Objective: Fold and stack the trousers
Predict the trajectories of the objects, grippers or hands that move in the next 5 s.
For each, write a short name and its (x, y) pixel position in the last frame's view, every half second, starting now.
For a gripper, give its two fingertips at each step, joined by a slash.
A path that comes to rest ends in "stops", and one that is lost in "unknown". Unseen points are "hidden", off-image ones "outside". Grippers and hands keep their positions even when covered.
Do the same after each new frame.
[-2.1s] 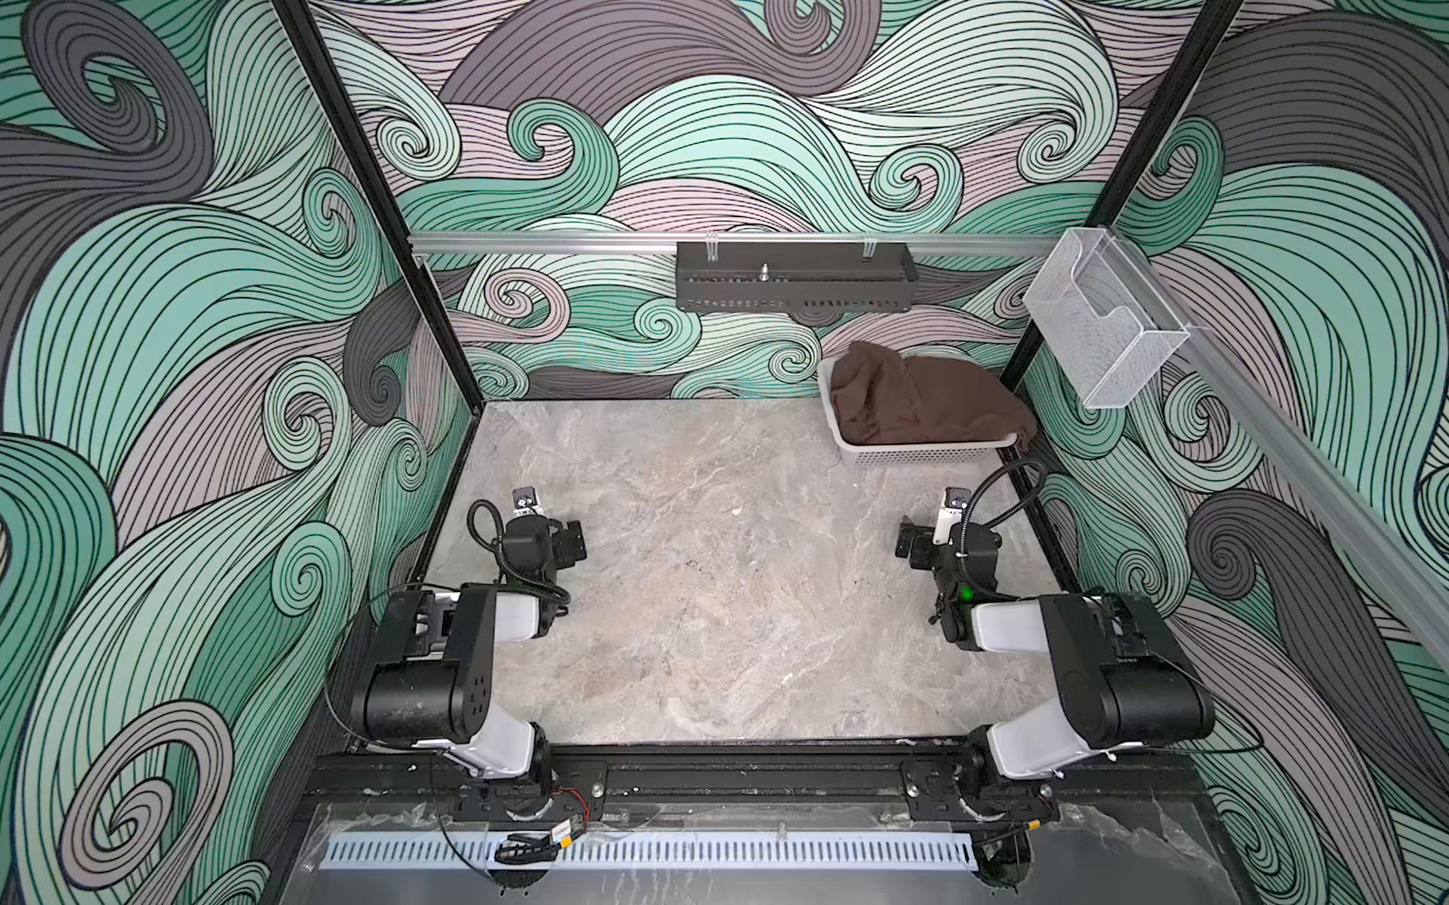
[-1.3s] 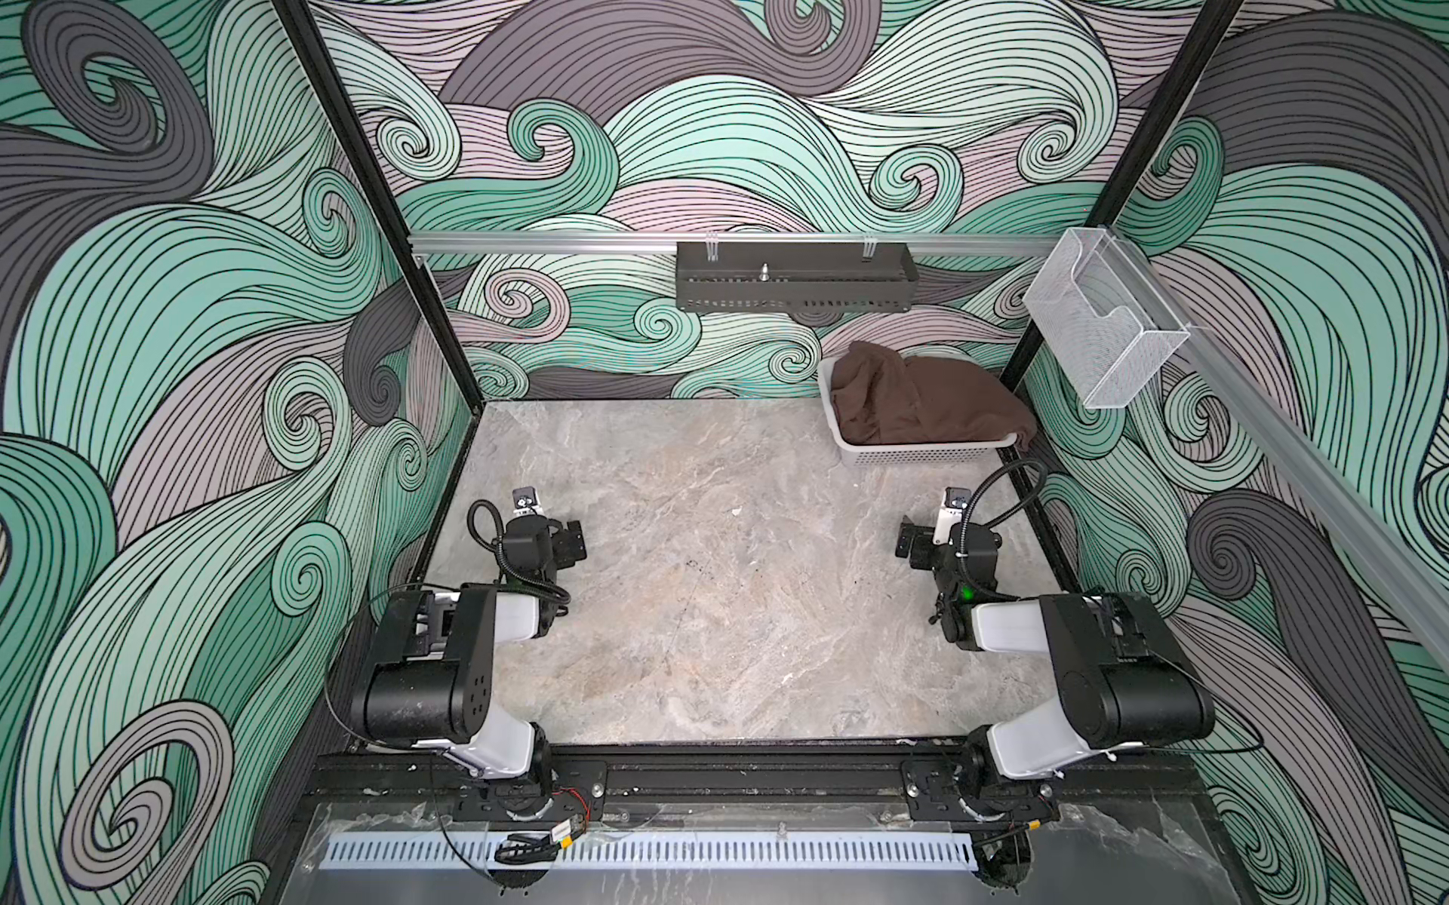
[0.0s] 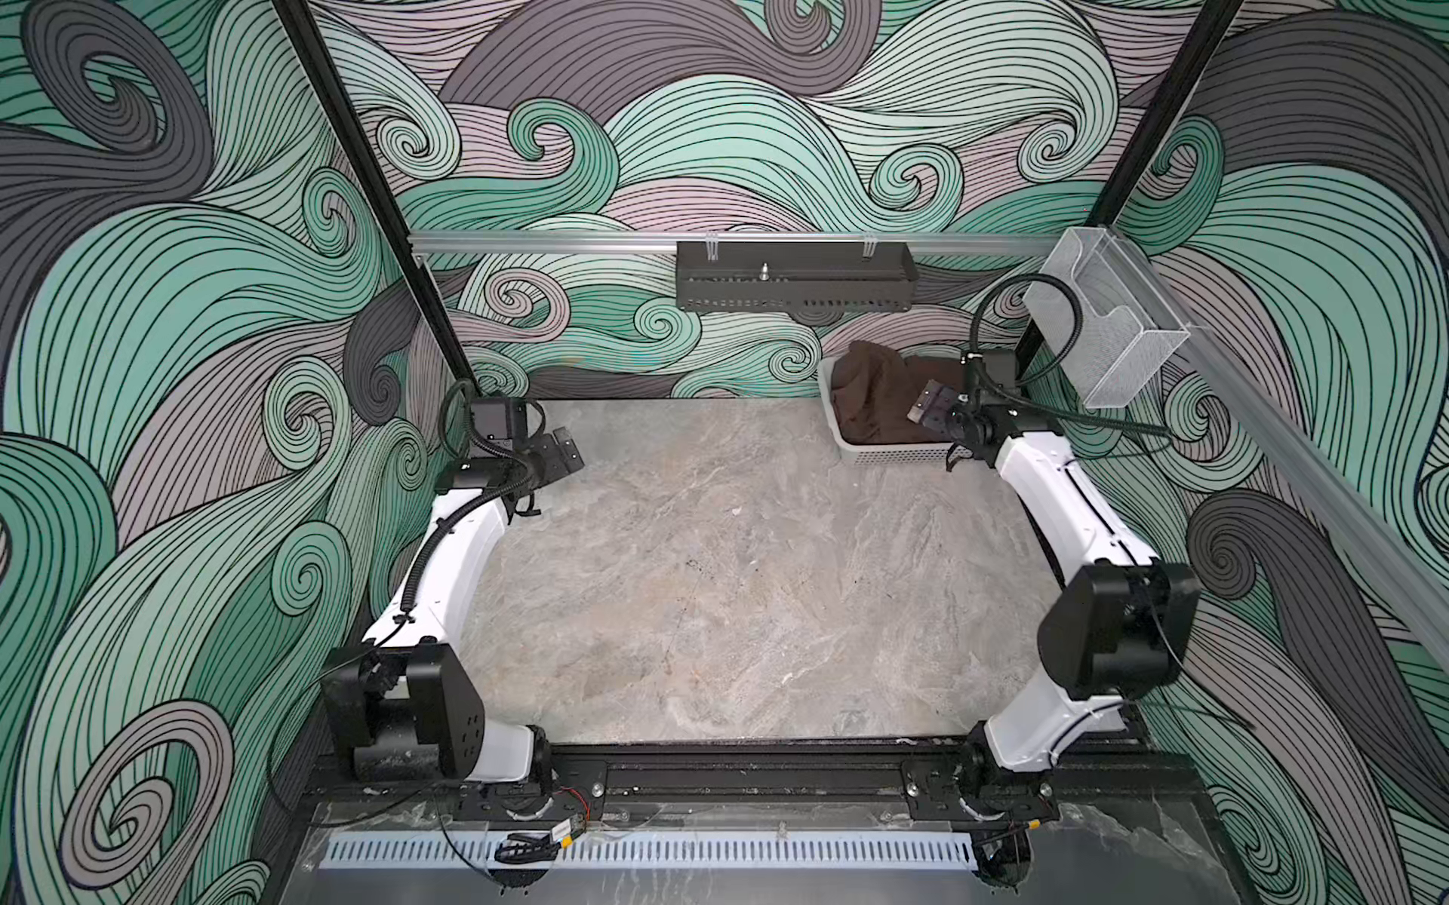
brown trousers: (921, 400) (921, 400) (923, 393) (925, 382) (932, 377) (959, 424) (866, 567) (790, 593) stops
left gripper: (564, 432)/(582, 464) (610, 448)/(623, 482) (616, 452)/(628, 488) (606, 451)/(619, 489) (595, 454)/(608, 496) (577, 486)/(588, 531) (572, 513)/(581, 558) (596, 525)/(601, 571) (697, 546)/(693, 584) (783, 575)/(772, 607) (741, 583)/(734, 619)
right gripper: (928, 385)/(910, 416) (914, 377)/(910, 402) (917, 360)/(917, 381) (927, 338)/(927, 357) (944, 323)/(944, 341) (984, 369)/(984, 389) (869, 506)/(869, 526) (813, 521)/(811, 554) (925, 526)/(908, 561) (921, 557)/(903, 585) (843, 591)/(839, 619)

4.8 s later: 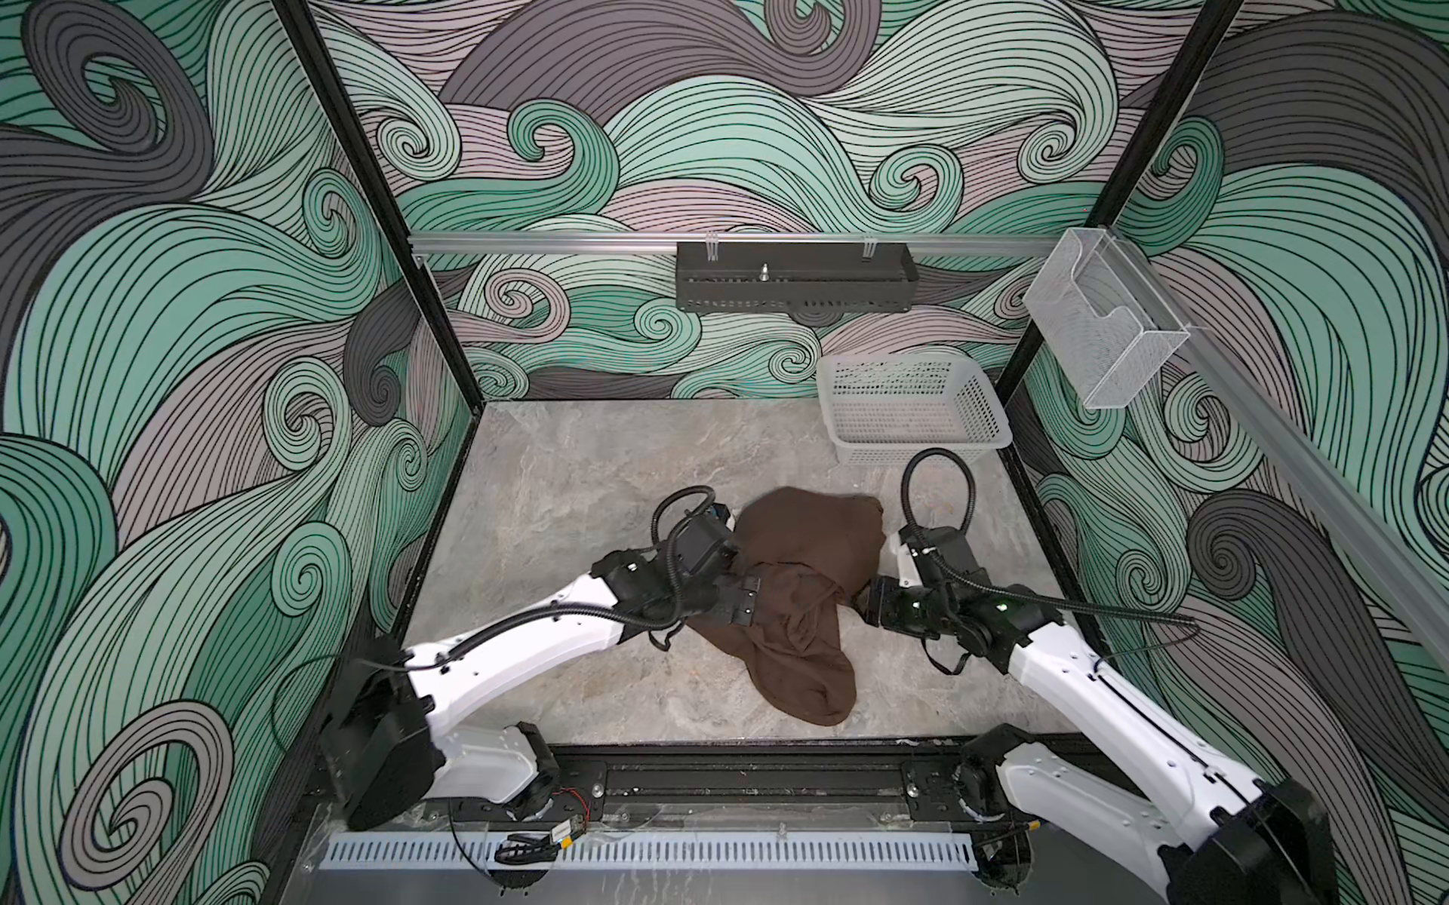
brown trousers: (781, 588) (781, 588) (779, 588) (779, 598) (779, 604) (773, 602) (732, 567) (724, 566) (735, 582) stops
left gripper: (758, 584)/(749, 622) (706, 581)/(704, 613) (702, 586)/(700, 620) (770, 559)/(759, 591) (804, 558)/(787, 584) (755, 505)/(746, 535) (554, 466)/(555, 486) (523, 459)/(528, 481) (591, 479)/(603, 507) (652, 562)/(654, 587) (680, 592)/(673, 614)
right gripper: (865, 586)/(858, 613) (799, 600)/(801, 631) (801, 591)/(804, 618) (829, 591)/(831, 619) (842, 592)/(844, 620) (840, 580)/(844, 602) (889, 541)/(890, 559) (912, 528)/(910, 548) (931, 516)/(921, 546) (943, 542)/(932, 571) (948, 556)/(942, 583)

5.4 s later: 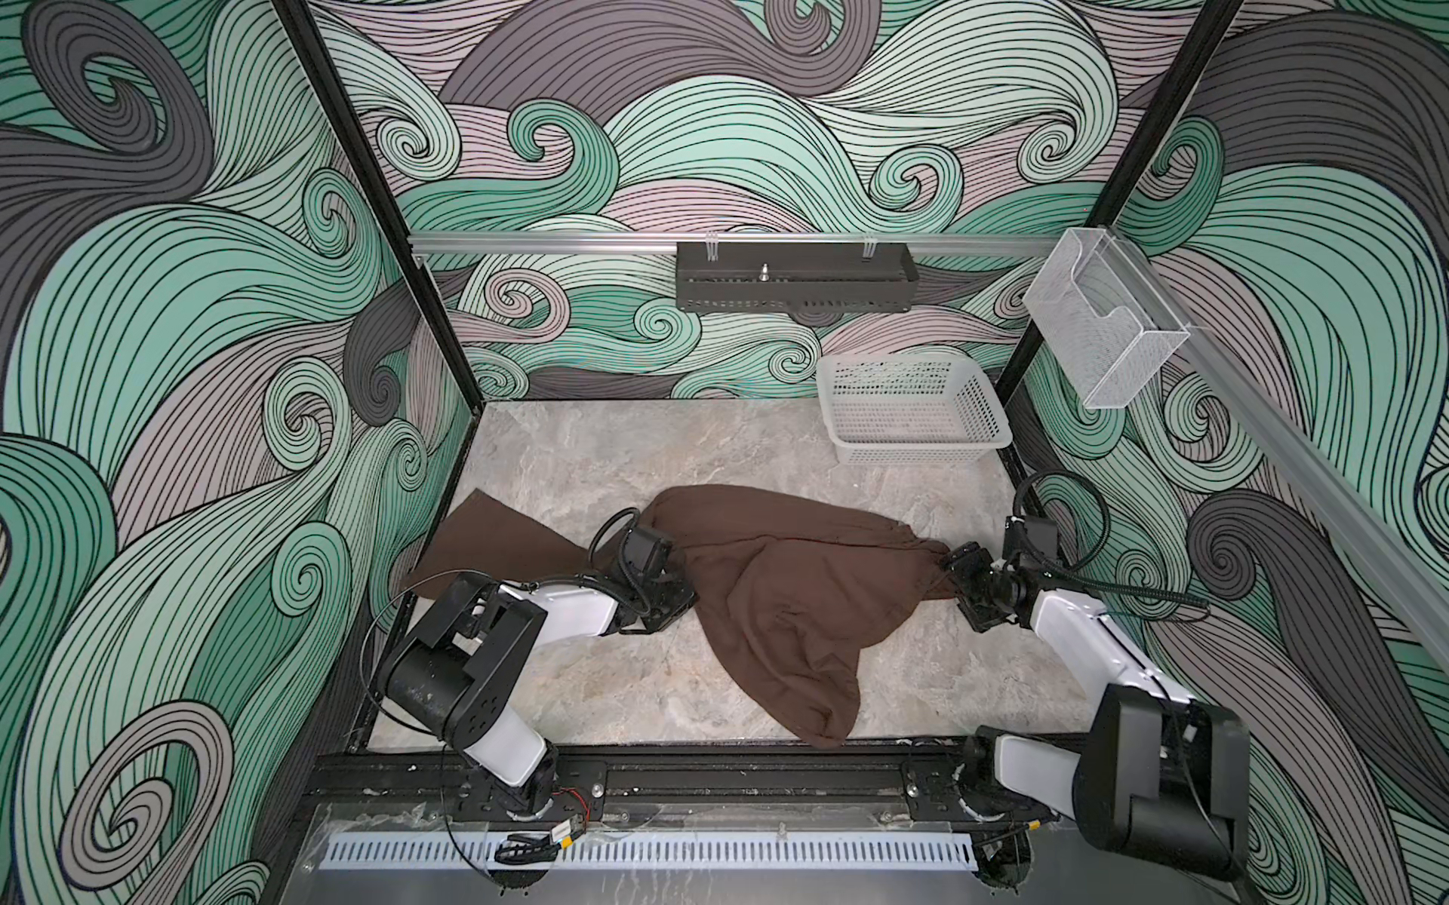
brown trousers: (729, 584) (724, 580) (717, 574) (710, 530) (707, 492) (717, 493) (734, 539) (738, 567) (731, 593) (727, 604) (727, 604)
left gripper: (691, 588)/(679, 611) (626, 558)/(622, 573) (541, 514)/(540, 528) (445, 467)/(445, 484) (384, 436)/(384, 454) (402, 441)/(402, 453) (428, 552)/(428, 563) (440, 594)/(440, 607) (436, 587)/(433, 627) (483, 523)/(466, 575) (538, 468)/(510, 511)
right gripper: (951, 559)/(949, 584) (957, 545)/(958, 563) (968, 525)/(970, 542) (996, 463)/(1001, 483) (1021, 413)/(1027, 435) (1027, 418)/(1032, 437) (1019, 535)/(1024, 551) (1018, 589)/(1023, 605) (1026, 586)/(1037, 623) (980, 551)/(999, 598) (934, 522)/(961, 566)

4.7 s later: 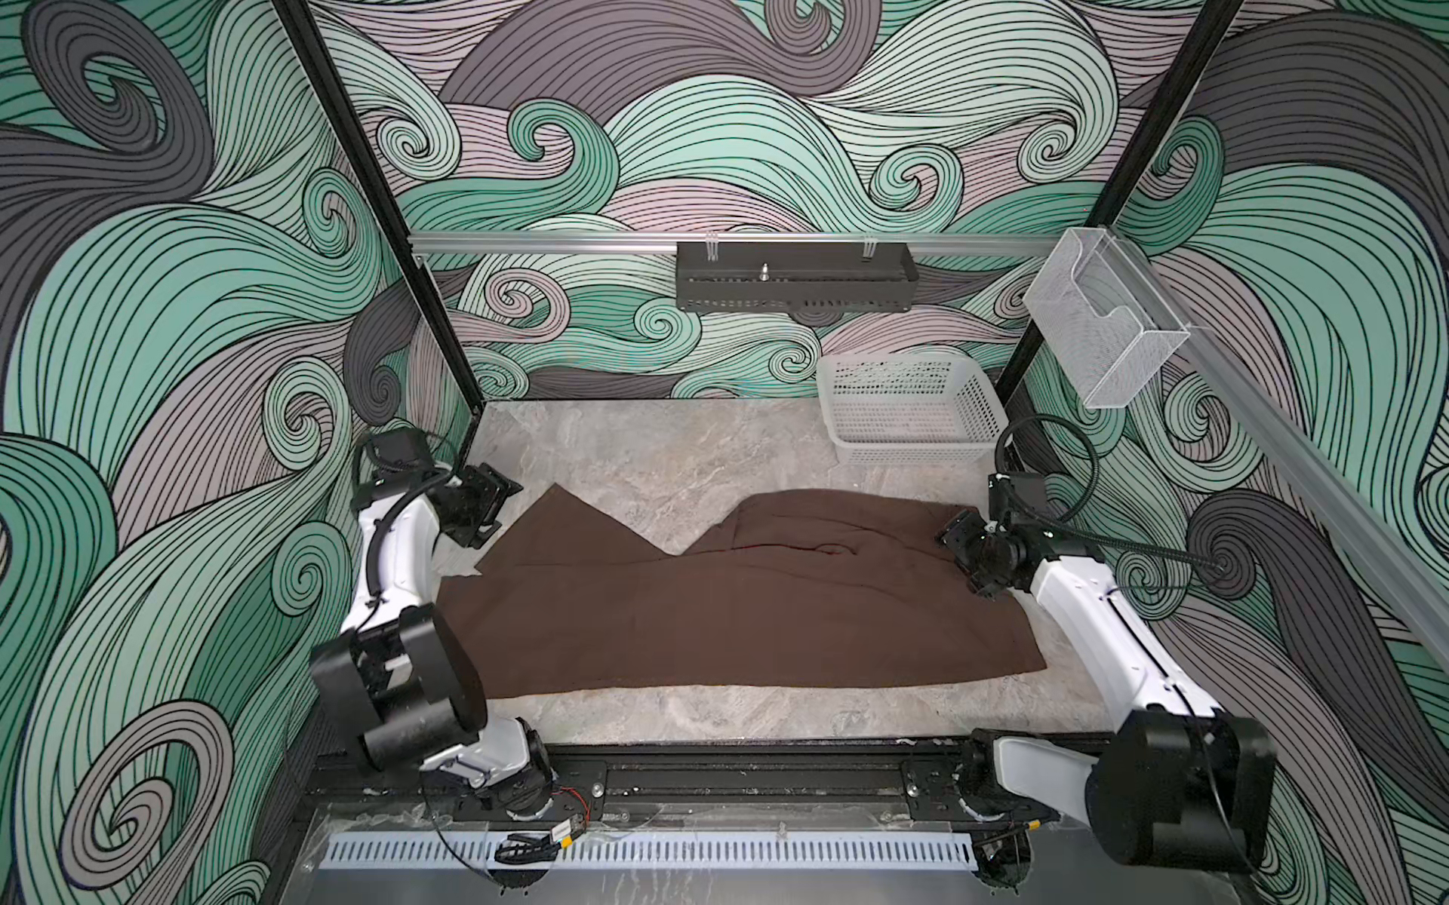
brown trousers: (727, 604) (727, 604) (727, 604) (727, 604) (728, 598) (731, 588) (734, 577) stops
left gripper: (516, 484)/(491, 534) (552, 457)/(523, 495) (558, 460)/(534, 494) (563, 463)/(545, 492) (551, 454)/(537, 479) (522, 436)/(512, 456) (493, 418)/(487, 434) (482, 408)/(476, 421) (488, 403)/(480, 417) (496, 411)/(483, 432) (501, 439)/(481, 471)
right gripper: (946, 532)/(969, 577) (926, 516)/(955, 559) (926, 516)/(955, 559) (926, 516)/(955, 559) (932, 519)/(959, 560) (942, 524)/(967, 561) (953, 529)/(975, 563) (961, 532)/(980, 564) (966, 522)/(987, 559) (955, 502)/(983, 544) (924, 500)/(953, 540)

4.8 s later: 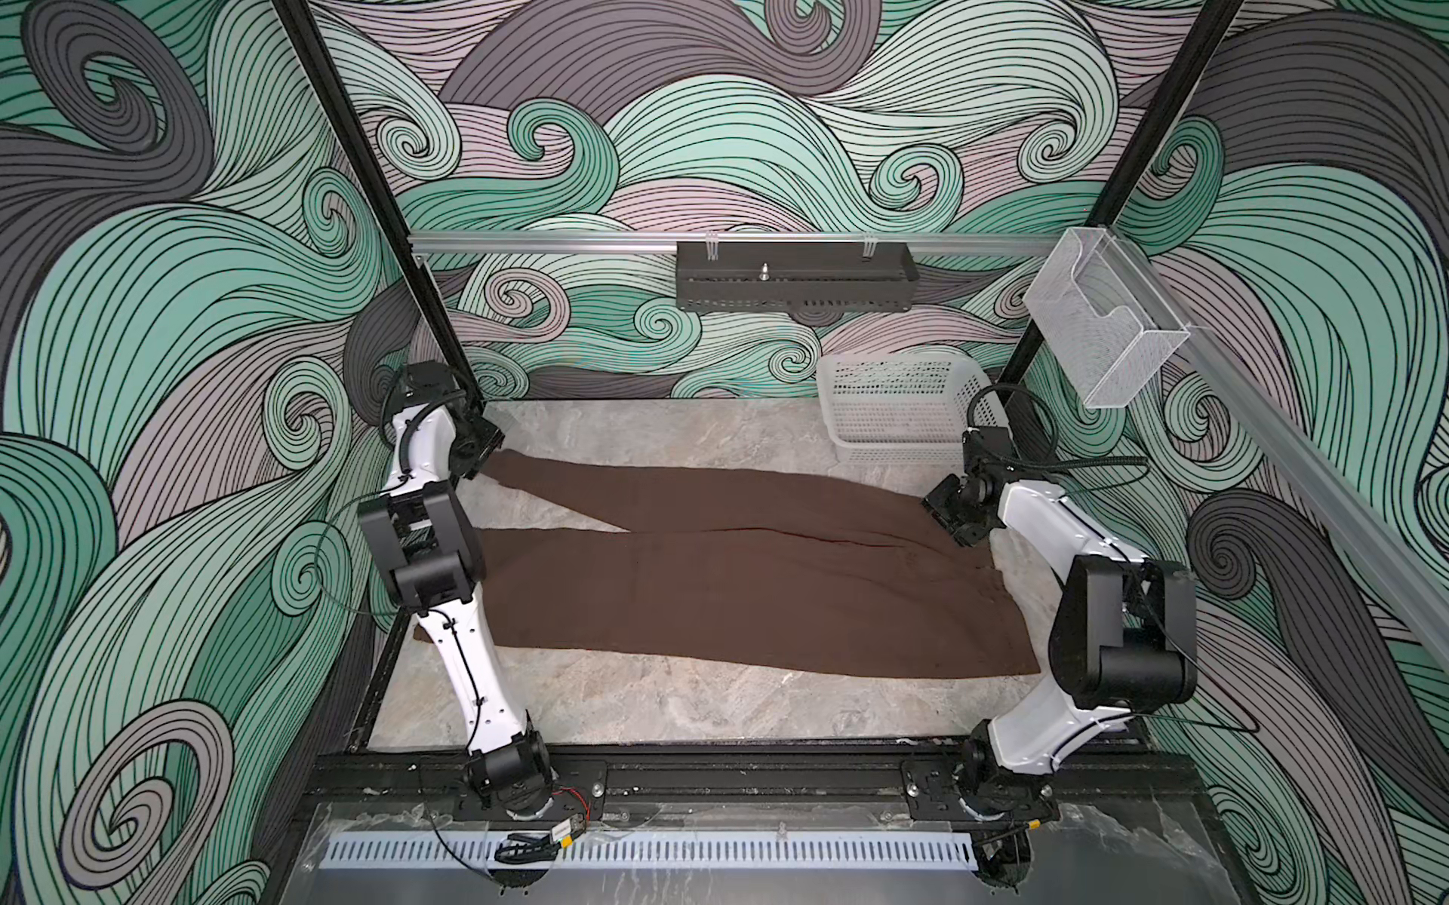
left gripper: (500, 437)/(480, 468) (501, 445)/(484, 477) (502, 453)/(488, 486) (503, 462)/(491, 495) (509, 459)/(494, 489) (512, 462)/(496, 489) (509, 464)/(493, 494) (505, 466)/(490, 497) (503, 462)/(489, 491) (507, 461)/(495, 483) (513, 449)/(499, 473)

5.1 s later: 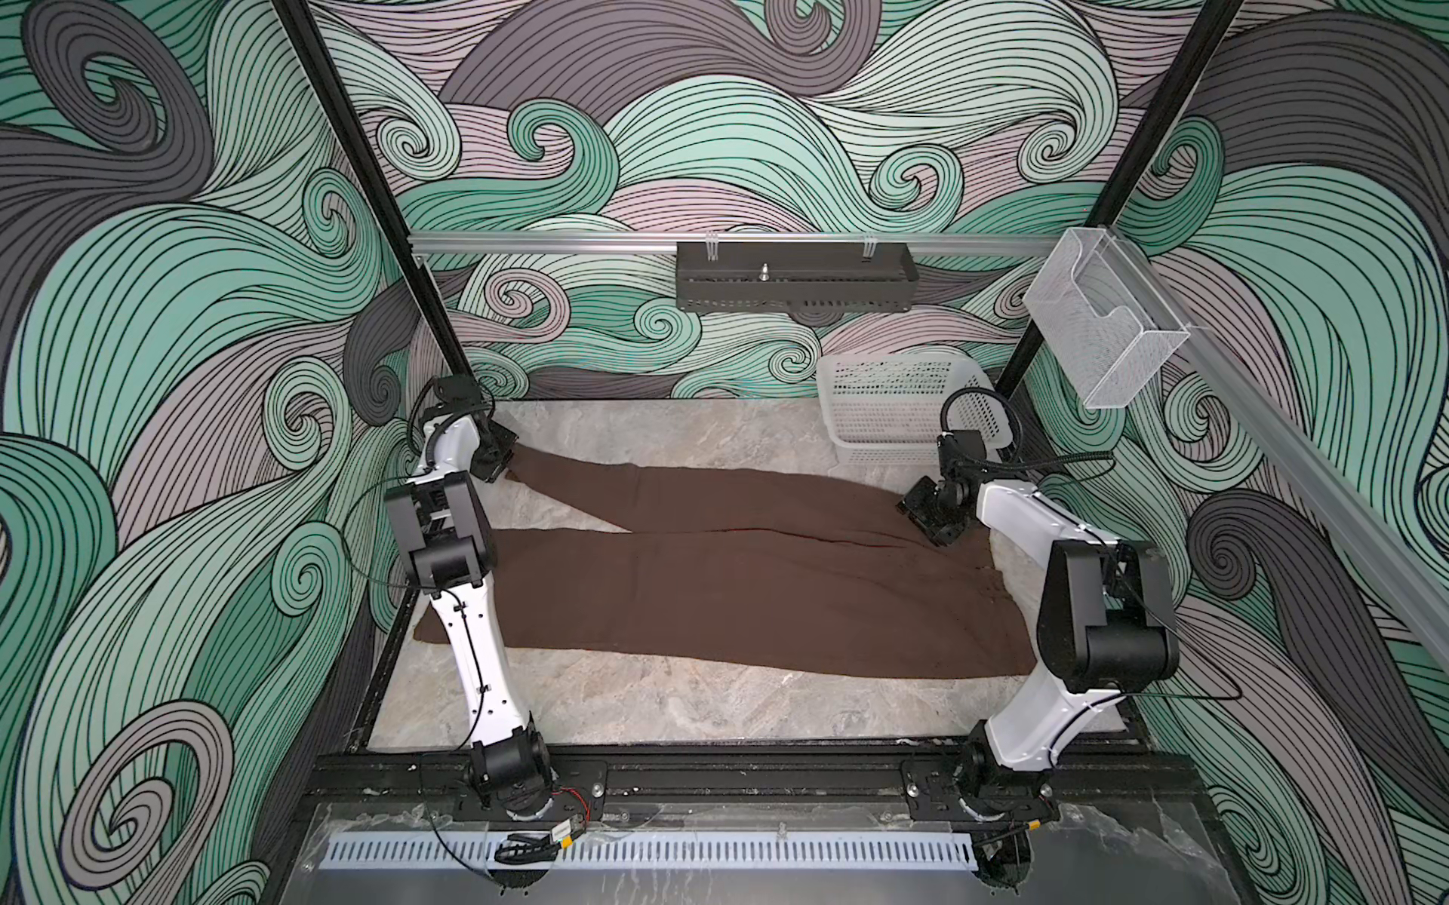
left gripper: (514, 446)/(500, 471) (482, 410)/(469, 434) (567, 434)/(549, 456) (650, 484)/(628, 498) (700, 526)/(673, 529) (708, 494)/(674, 495) (700, 501)/(669, 500) (683, 518)/(668, 516) (592, 484)/(578, 501) (519, 467)/(505, 494) (500, 467)/(489, 492)
right gripper: (899, 502)/(933, 543) (901, 511)/(933, 550) (900, 513)/(931, 551) (899, 514)/(931, 553) (902, 517)/(933, 555) (909, 519)/(941, 558) (912, 520)/(944, 559) stops

